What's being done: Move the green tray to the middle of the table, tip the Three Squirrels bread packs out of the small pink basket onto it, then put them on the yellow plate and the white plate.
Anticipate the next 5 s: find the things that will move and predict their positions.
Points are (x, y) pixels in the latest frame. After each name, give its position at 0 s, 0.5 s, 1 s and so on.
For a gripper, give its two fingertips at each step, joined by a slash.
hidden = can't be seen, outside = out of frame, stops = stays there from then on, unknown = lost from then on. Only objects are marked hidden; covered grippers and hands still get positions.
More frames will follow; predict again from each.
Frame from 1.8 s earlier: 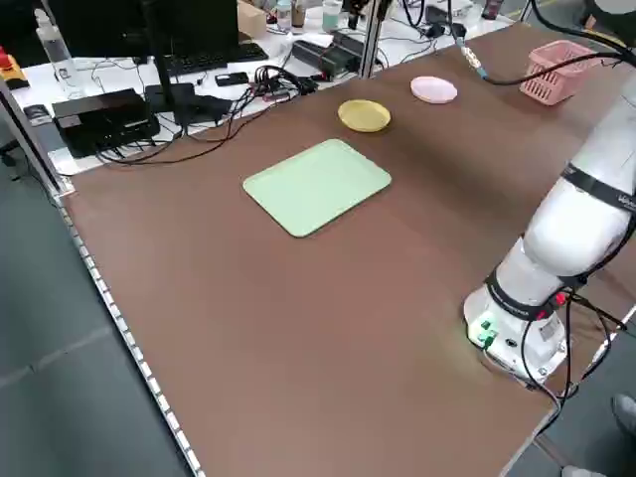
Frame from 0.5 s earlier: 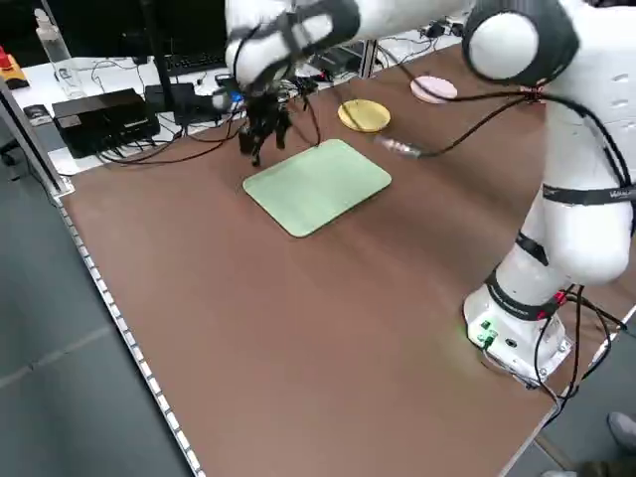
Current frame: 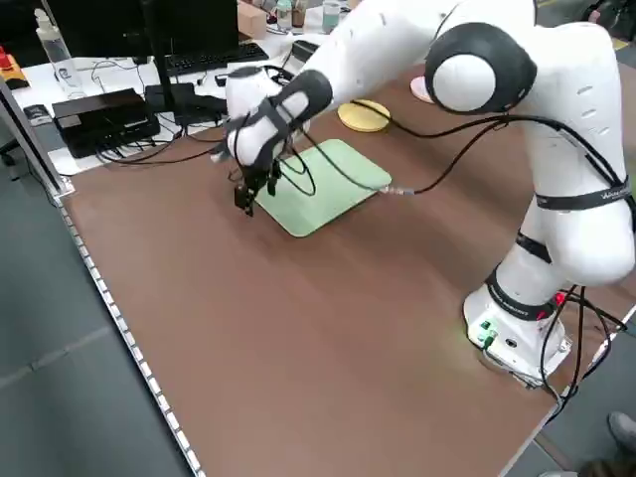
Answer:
green tray: (317, 187) (317, 192) (318, 197) (318, 203) (359, 191) (401, 180) (436, 167) (461, 152) stops
left gripper: (249, 216)/(272, 195) (258, 224)/(274, 209) (266, 232)/(276, 223) (274, 241)/(278, 236) (315, 220)/(319, 216) (356, 199)/(360, 195) (393, 181)/(397, 177) (423, 165)/(428, 161) (393, 126)/(404, 121) (362, 87)/(381, 81) (331, 48)/(357, 42)

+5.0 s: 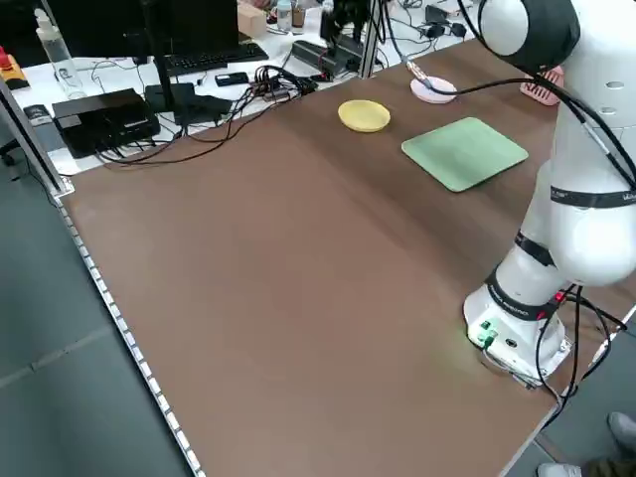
small pink basket: (558, 73) (558, 73) (558, 73) (558, 73) (558, 73) (552, 66) (542, 57) (529, 51) (514, 55) (496, 73) (478, 91)
left gripper: (331, 48)/(357, 42) (325, 40)/(352, 30) (324, 35)/(352, 23) (328, 32)/(355, 21) (331, 28)/(358, 18) (334, 26)/(361, 18) (336, 26)/(363, 20) (332, 30)/(359, 23) (328, 32)/(356, 24) (325, 30)/(353, 21) (323, 28)/(351, 19)
right gripper: outside outside outside outside (547, 81)/(552, 77) (545, 71)/(550, 68) (542, 58)/(546, 56) (532, 46)/(536, 44) (519, 44)/(523, 42) (501, 56)/(505, 56) (484, 69)/(488, 70)

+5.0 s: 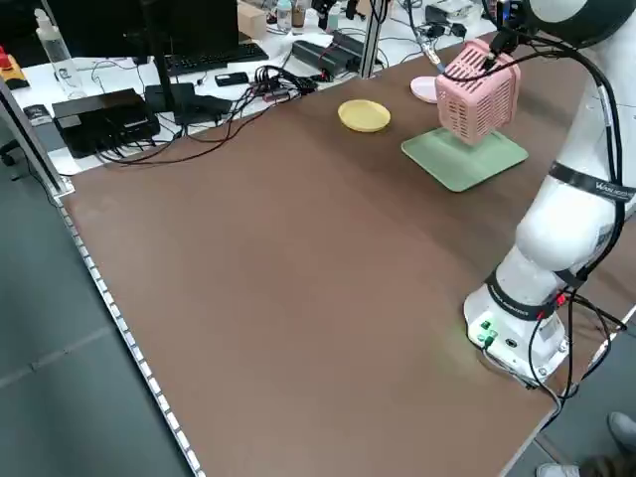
small pink basket: (478, 91) (470, 93) (467, 99) (467, 98) (468, 95) (465, 99) (461, 104) (461, 107) (463, 110) (463, 109) (460, 104)
right gripper: (484, 69)/(488, 70) (477, 67)/(480, 68) (474, 72)/(478, 73) (474, 67)/(478, 68) (476, 58)/(480, 59) (478, 62)/(481, 64) (479, 65)/(483, 68) (483, 68)/(486, 71) (489, 71)/(492, 74) (491, 69)/(494, 72) (490, 65)/(493, 68)

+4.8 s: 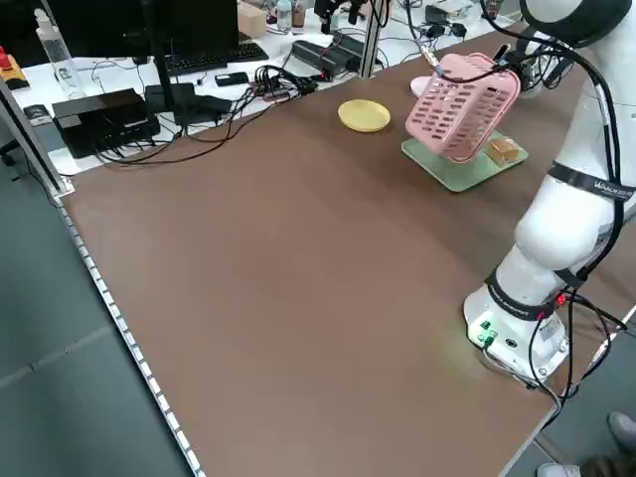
small pink basket: (463, 107) (455, 100) (448, 93) (440, 85) (454, 75) (468, 64) (482, 53) (498, 66) (521, 71) (539, 72) (542, 79)
left gripper: (325, 34)/(353, 24) (325, 34)/(353, 24) (325, 34)/(353, 25) (325, 34)/(353, 25) (345, 57)/(373, 48) (365, 80)/(393, 72) (385, 102)/(412, 95) (412, 119)/(438, 115) (424, 133)/(449, 130) (424, 139)/(448, 136) (420, 140)/(443, 136)
right gripper: (492, 68)/(495, 71) (487, 61)/(490, 64) (481, 55)/(484, 58) (476, 49)/(479, 52) (485, 35)/(488, 38) (493, 22)/(497, 25) (502, 9)/(506, 11) (520, 32)/(524, 34) (540, 50)/(544, 52) (555, 62)/(559, 64) (558, 73)/(562, 75)

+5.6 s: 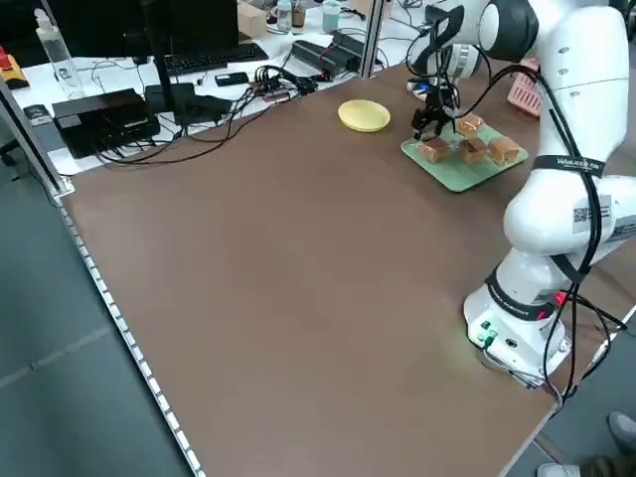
wrapped bread pack: (473, 150) (473, 150) (473, 150) (473, 150) (472, 151) (472, 152) (472, 154) (473, 157) (471, 160) (463, 163) (455, 166)
left gripper: (416, 140)/(437, 135) (414, 132)/(435, 127) (411, 123)/(432, 119) (429, 131)/(451, 129) (447, 140)/(469, 139) (461, 147)/(484, 148) (461, 153)/(484, 152) (460, 158)/(484, 156) (458, 162)/(482, 158) (450, 155)/(474, 155) (442, 149)/(466, 151)

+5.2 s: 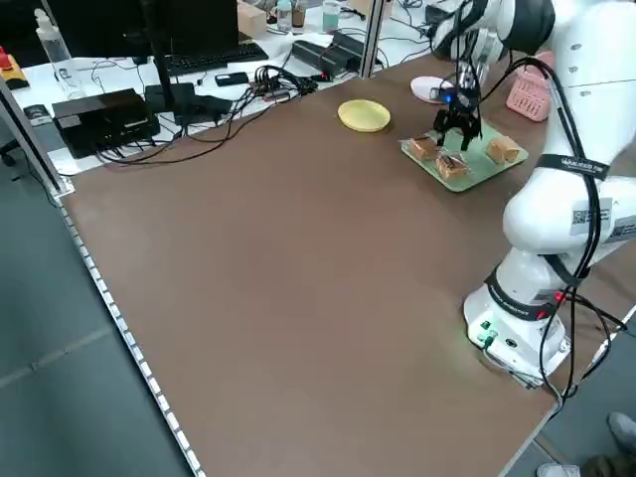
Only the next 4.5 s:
left gripper: (439, 146)/(463, 150) (452, 148)/(475, 150) (464, 149)/(488, 150) (477, 151)/(500, 150) (464, 148)/(486, 147) (454, 145)/(475, 144) (451, 140)/(472, 138) (449, 134)/(470, 133) (445, 122)/(466, 120) (435, 91)/(457, 89)

